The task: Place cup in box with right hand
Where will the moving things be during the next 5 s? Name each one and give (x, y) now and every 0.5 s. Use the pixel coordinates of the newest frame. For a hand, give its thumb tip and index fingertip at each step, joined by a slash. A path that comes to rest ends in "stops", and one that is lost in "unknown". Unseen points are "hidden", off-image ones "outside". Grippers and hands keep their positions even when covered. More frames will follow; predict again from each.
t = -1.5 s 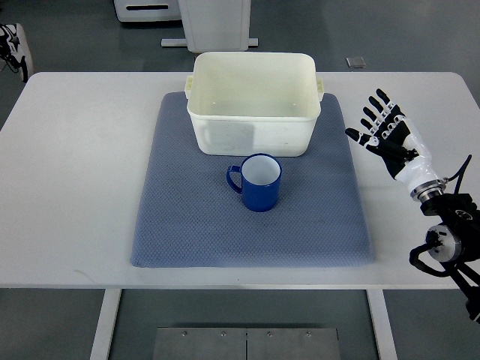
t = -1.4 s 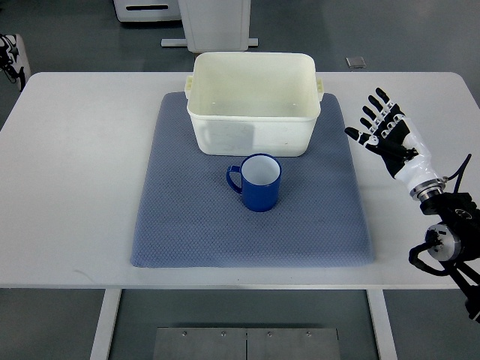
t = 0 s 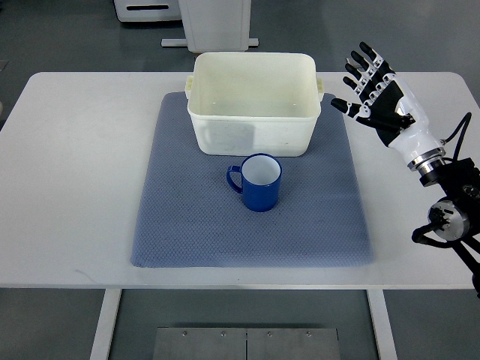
blue mug: (258, 182) (258, 182) (258, 182) (258, 182) (258, 182) (258, 182) (258, 182) (256, 183) (254, 183) (256, 176) (298, 133)
right robot hand: (331, 101)/(361, 43) (298, 136)/(312, 66) (264, 171)/(265, 89) (265, 183)/(264, 108) (262, 194)/(261, 122) (254, 196)/(255, 128) (247, 202)/(250, 137) (240, 203)/(243, 140) (237, 197)/(235, 149) (238, 185)/(236, 145) (277, 142)/(276, 101)

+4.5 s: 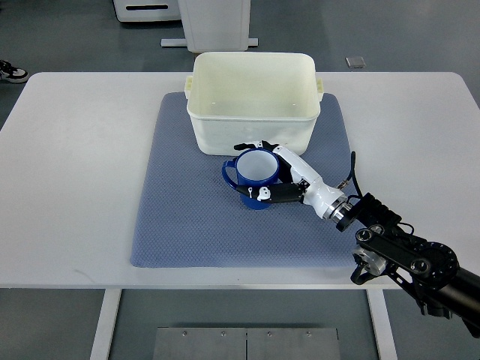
blue mug: (254, 178) (299, 135) (296, 91) (267, 75) (266, 72) (270, 86) (273, 103) (274, 117) (271, 119) stops
right robot hand: (236, 187)/(234, 147) (277, 145)/(276, 103) (276, 100)/(273, 56) (244, 79)/(248, 39) (244, 74)/(249, 38) (242, 82)/(252, 38) (238, 91)/(255, 36) (245, 97)/(267, 33) (291, 89)/(314, 23) (334, 99)/(365, 42) (338, 120)/(365, 75)

